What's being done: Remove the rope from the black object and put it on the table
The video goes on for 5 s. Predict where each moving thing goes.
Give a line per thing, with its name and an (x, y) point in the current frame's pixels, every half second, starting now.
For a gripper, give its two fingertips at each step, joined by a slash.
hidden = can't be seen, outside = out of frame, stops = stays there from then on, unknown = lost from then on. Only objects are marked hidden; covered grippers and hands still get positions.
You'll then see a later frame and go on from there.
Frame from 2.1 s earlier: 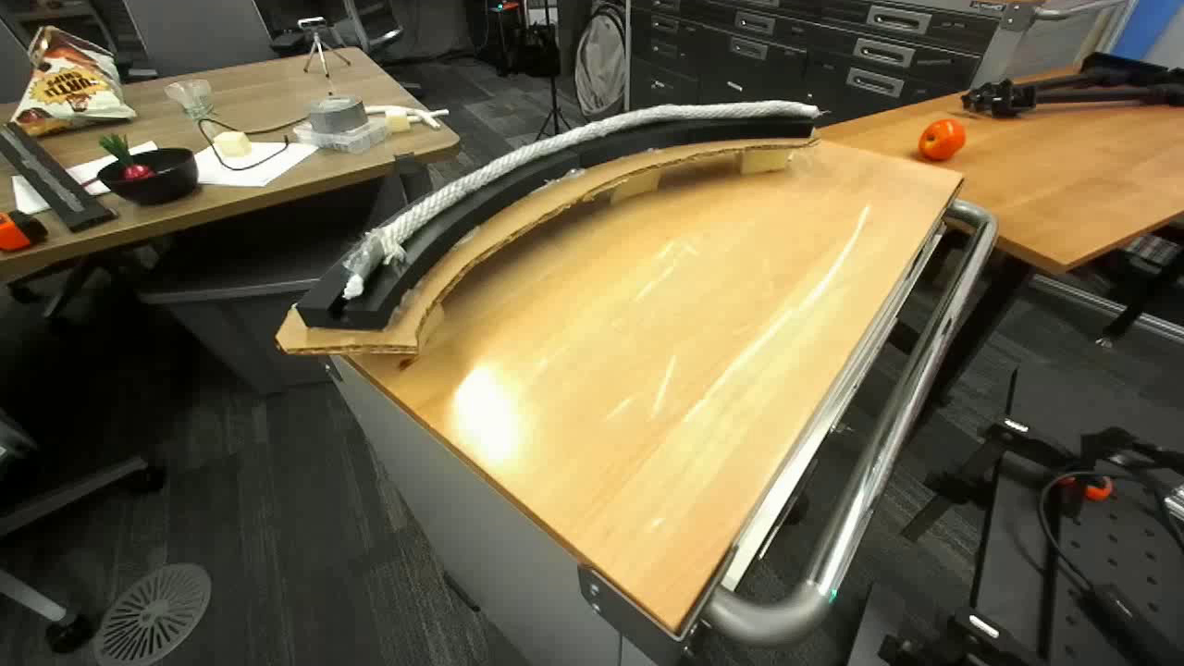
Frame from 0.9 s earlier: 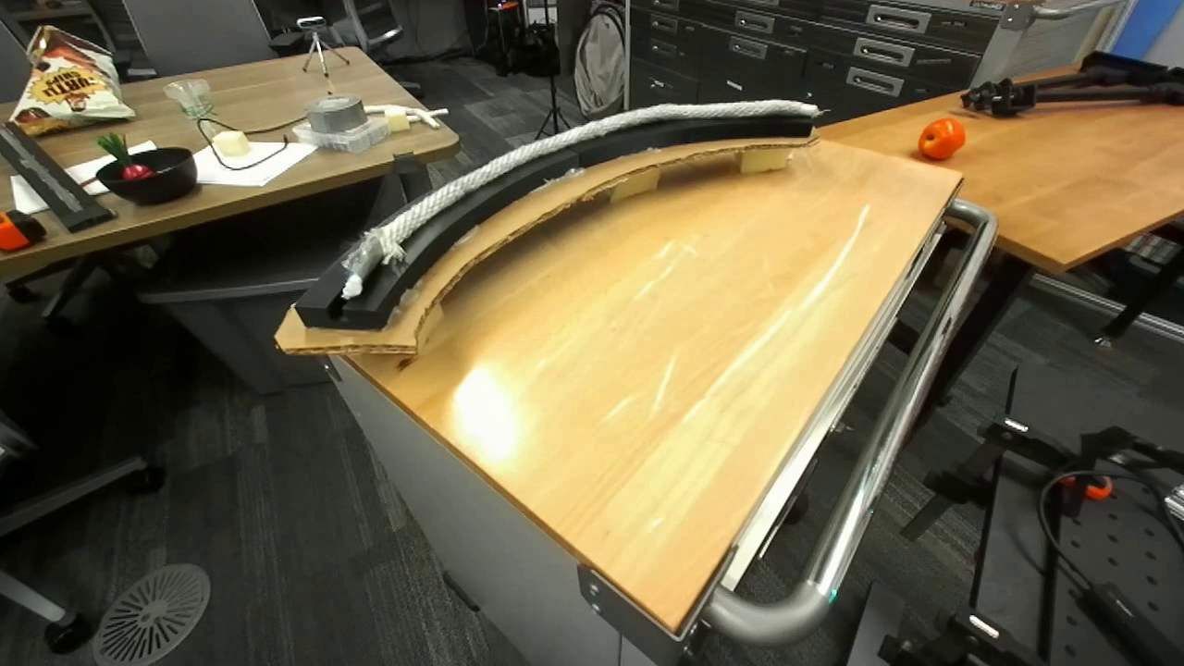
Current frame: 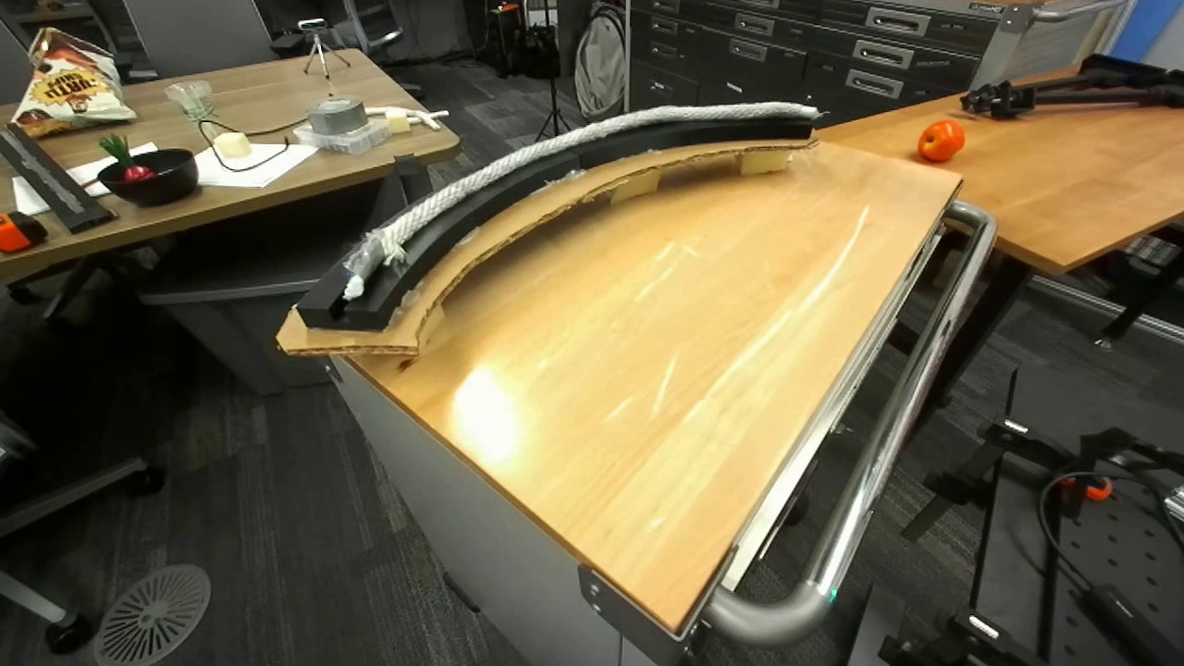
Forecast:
gripper: outside outside (491, 10)/(429, 84) (410, 40)/(344, 105) (397, 58)/(366, 124) (393, 48)/(389, 127) (390, 105)/(400, 174) (422, 138)/(434, 184) (376, 193)/(376, 244) (366, 229)/(366, 272) (359, 237)/(358, 248)

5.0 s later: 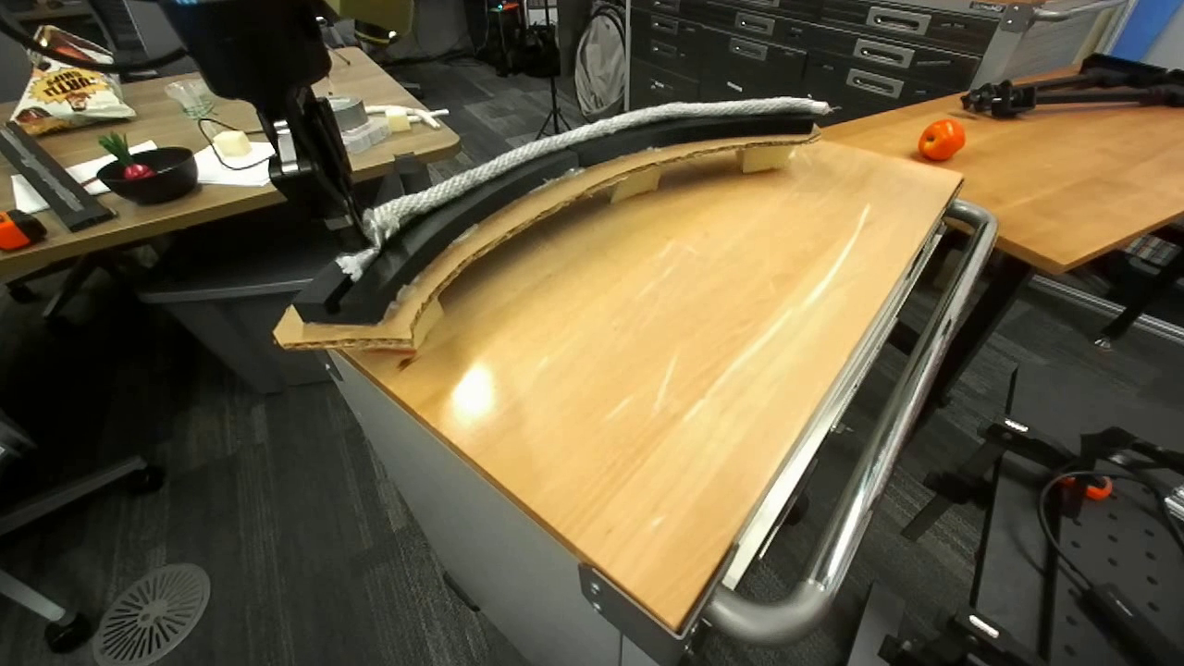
white rope: (548, 144) (535, 146) (559, 194) (605, 232) (628, 231) (630, 238) stops
gripper: (359, 237)/(358, 248) (338, 189)/(338, 191) (355, 220)/(355, 221) (431, 361)/(430, 362) (548, 412)/(547, 414) (570, 418)/(556, 473) (661, 378)/(653, 496) (648, 393)/(606, 492) (645, 107)/(565, 135) (672, 126)/(598, 163) outside/(657, 38)

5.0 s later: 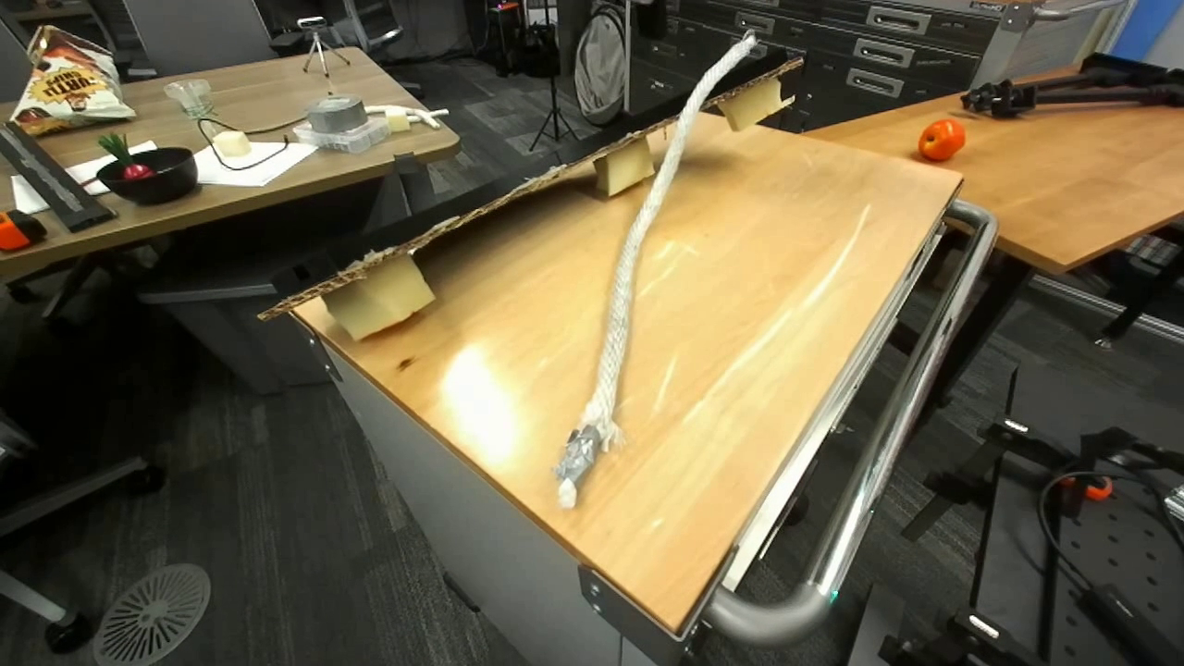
white rope: (633, 246) (633, 246) (633, 246) (633, 246) (633, 246) (633, 246) (632, 247) (628, 256) (616, 279) (634, 277) (689, 240)
gripper: outside/(657, 38) outside/(655, 40) outside outside outside/(714, 2) (793, 15)/(720, 23) (771, 54)/(721, 58) (751, 68)/(742, 68) (763, 106)/(756, 106) (790, 95)/(782, 94) (888, 60)/(878, 61)

